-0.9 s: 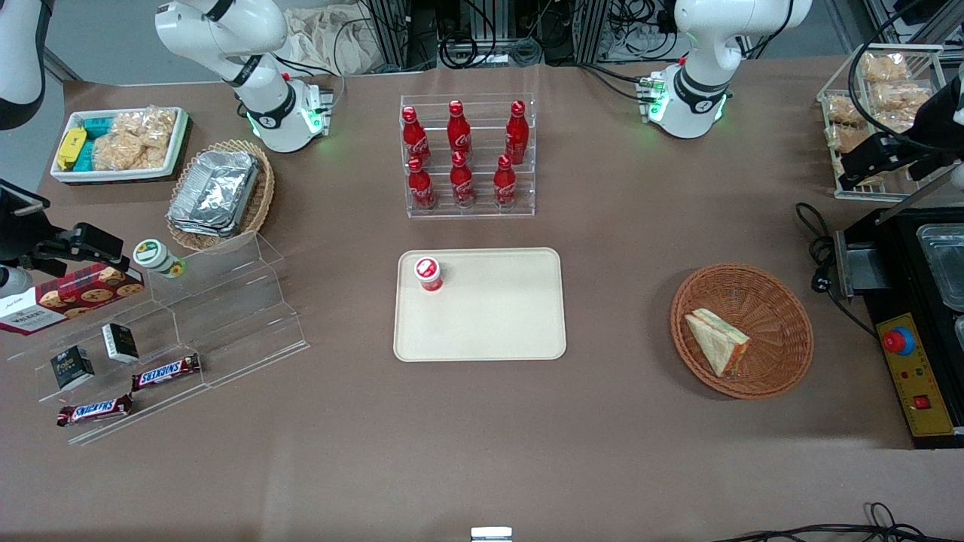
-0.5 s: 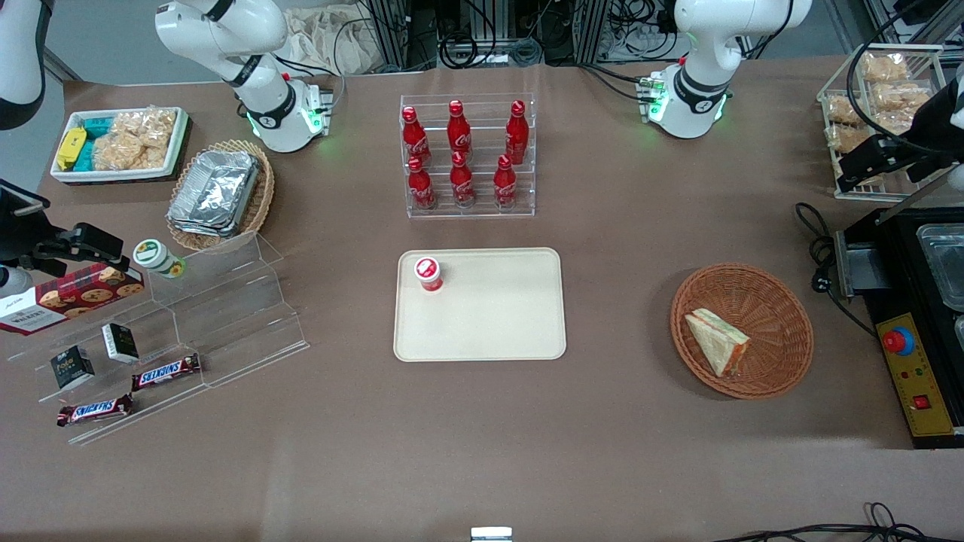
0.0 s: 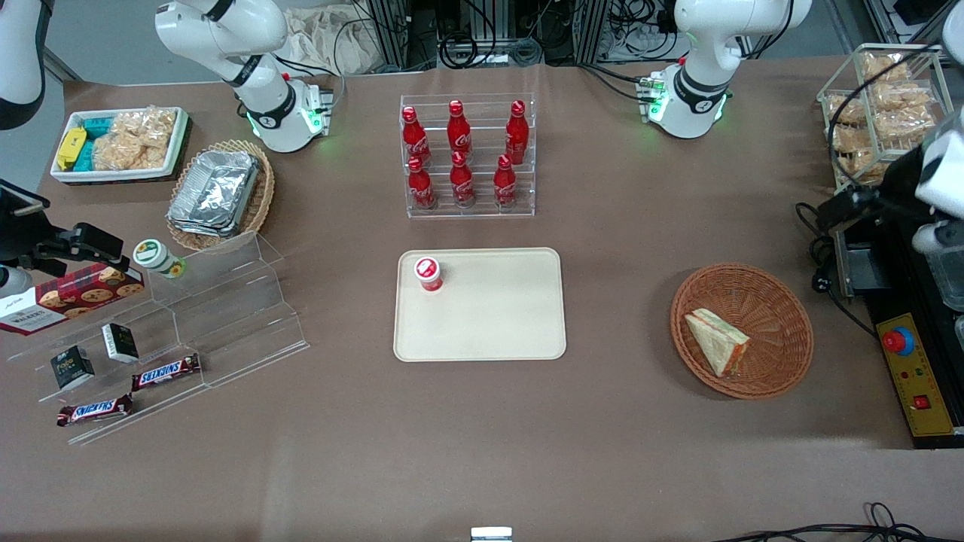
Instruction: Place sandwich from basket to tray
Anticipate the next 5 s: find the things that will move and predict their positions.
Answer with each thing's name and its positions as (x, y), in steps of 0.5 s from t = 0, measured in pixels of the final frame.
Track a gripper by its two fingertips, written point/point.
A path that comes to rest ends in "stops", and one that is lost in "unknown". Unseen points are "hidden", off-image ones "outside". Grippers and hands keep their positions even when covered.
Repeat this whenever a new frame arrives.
triangular sandwich: (717, 340) (717, 340) (717, 340) (715, 342) (712, 344) (731, 335) (761, 280) (670, 226) hidden hidden hidden
gripper: (823, 235)/(879, 225) (780, 314)/(824, 297) (746, 354)/(781, 334) (721, 362)/(755, 343) (722, 360)/(741, 348) (746, 360)/(752, 357) (780, 289)/(786, 286) (702, 202)/(710, 199) (582, 254)/(589, 251) (540, 310)/(546, 308) (532, 322)/(542, 318)

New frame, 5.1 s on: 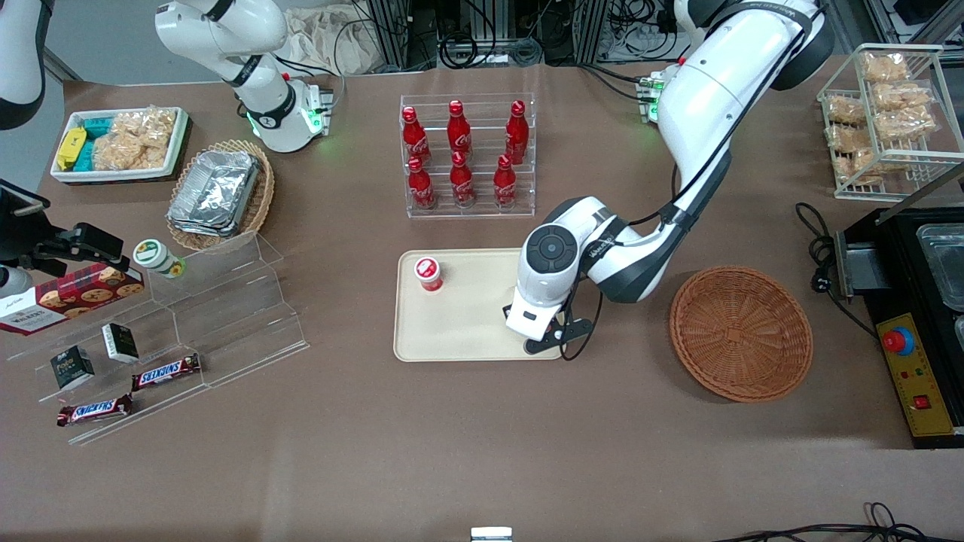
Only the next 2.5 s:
gripper: (529, 323)/(543, 318) (527, 342)/(565, 320) (597, 329)/(636, 295) (675, 316)/(718, 284) (765, 291)/(818, 270) (818, 257)/(877, 245)

